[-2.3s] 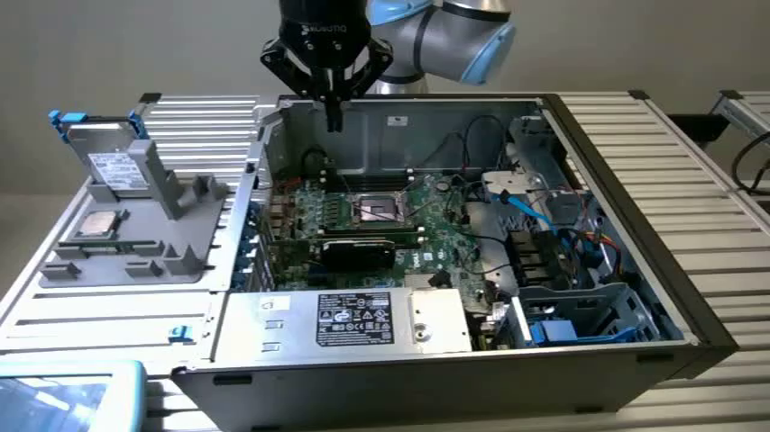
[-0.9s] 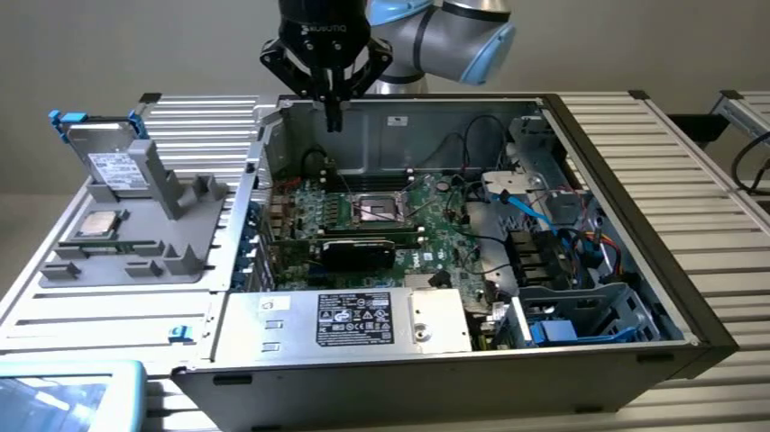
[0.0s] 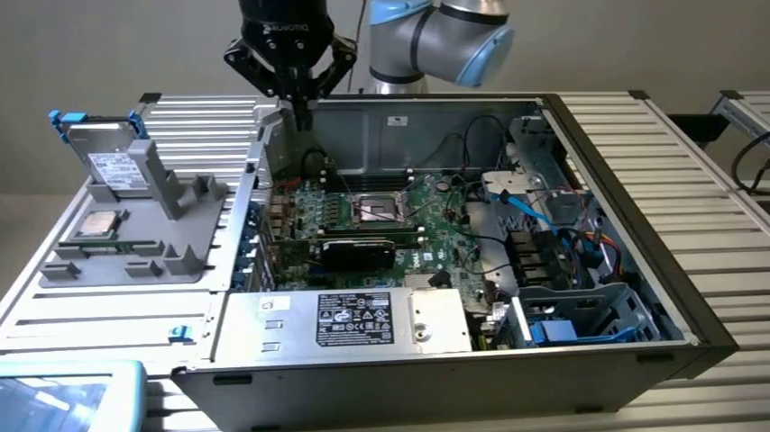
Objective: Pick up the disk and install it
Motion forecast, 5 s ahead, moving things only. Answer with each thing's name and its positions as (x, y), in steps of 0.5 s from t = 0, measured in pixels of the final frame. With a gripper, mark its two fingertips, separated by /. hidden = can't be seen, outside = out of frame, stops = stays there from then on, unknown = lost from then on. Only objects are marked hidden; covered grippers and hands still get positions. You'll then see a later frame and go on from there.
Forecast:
gripper: (312, 128)/(311, 128) (292, 128)/(291, 128) (273, 127)/(272, 127) (257, 125)/(256, 125) (239, 124)/(239, 124) (224, 123)/(223, 123) (205, 121)/(204, 121) (186, 120)/(186, 120) (169, 117)/(168, 117) (158, 114)/(157, 114) (159, 106)/(159, 106)

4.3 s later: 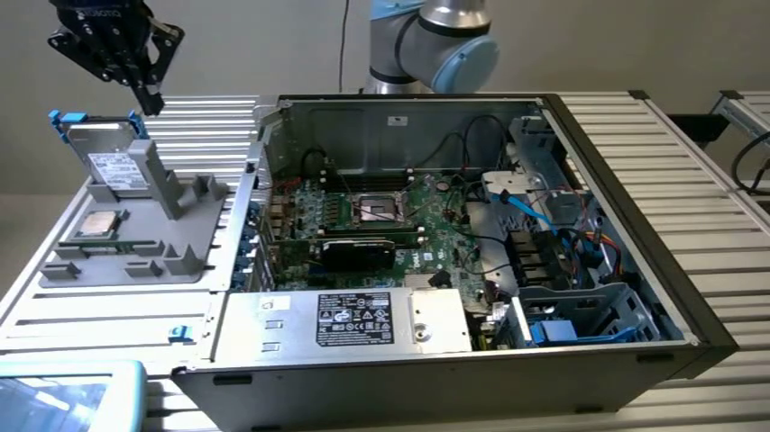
gripper: (160, 115)/(160, 115) (159, 109)/(158, 109) (157, 104)/(156, 104) (146, 102)/(146, 102) (135, 100)/(135, 100) (124, 98)/(124, 98) (113, 97)/(113, 97) (102, 96)/(102, 96) (91, 95)/(91, 95) (82, 94)/(82, 94) (77, 92)/(77, 92)

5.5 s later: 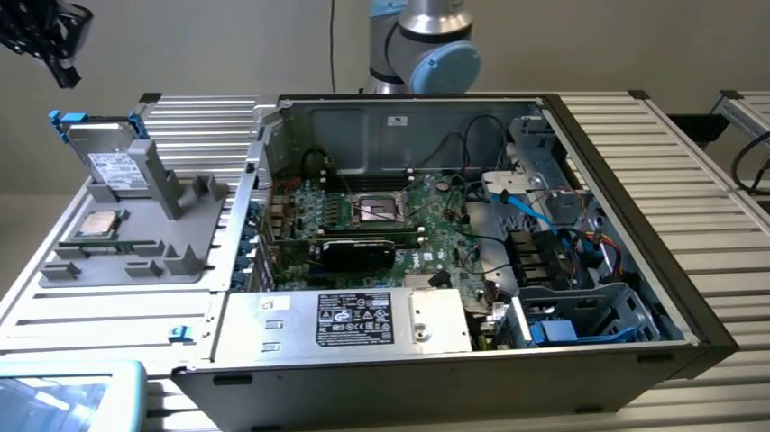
gripper: (75, 90)/(75, 90) (71, 87)/(70, 87) (65, 86)/(65, 86) stops

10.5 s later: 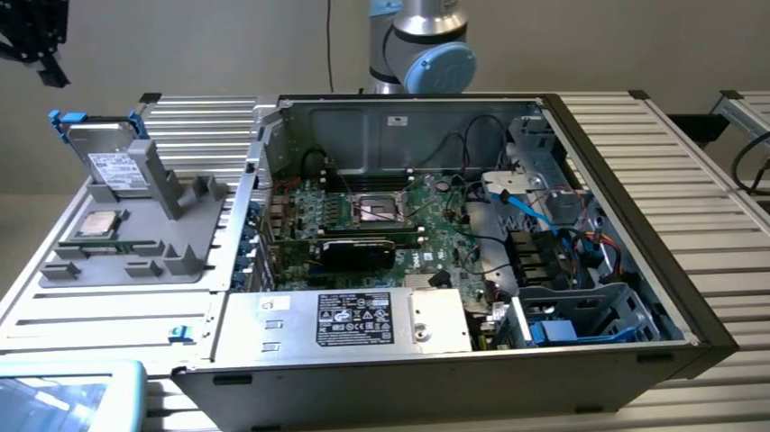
gripper: (62, 90)/(61, 90) (63, 90)/(63, 90) (64, 90)/(64, 91) (64, 90)/(64, 91) (64, 90)/(64, 91) (64, 90)/(64, 91) (68, 87)/(60, 94) (73, 83)/(55, 98) (77, 84)/(56, 101) (71, 89)/(50, 106) (74, 95)/(54, 112)

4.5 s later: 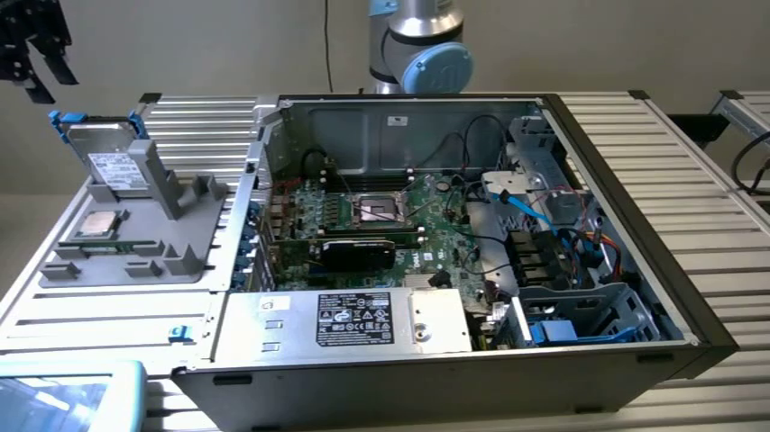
gripper: (71, 89)/(50, 106) (74, 95)/(54, 112) (77, 98)/(53, 119) (76, 102)/(53, 123) (83, 108)/(61, 129) (87, 114)/(66, 135) (90, 119)/(70, 140) (93, 125)/(73, 146) (93, 126)/(74, 147) (96, 127)/(78, 148) (100, 128)/(82, 149)

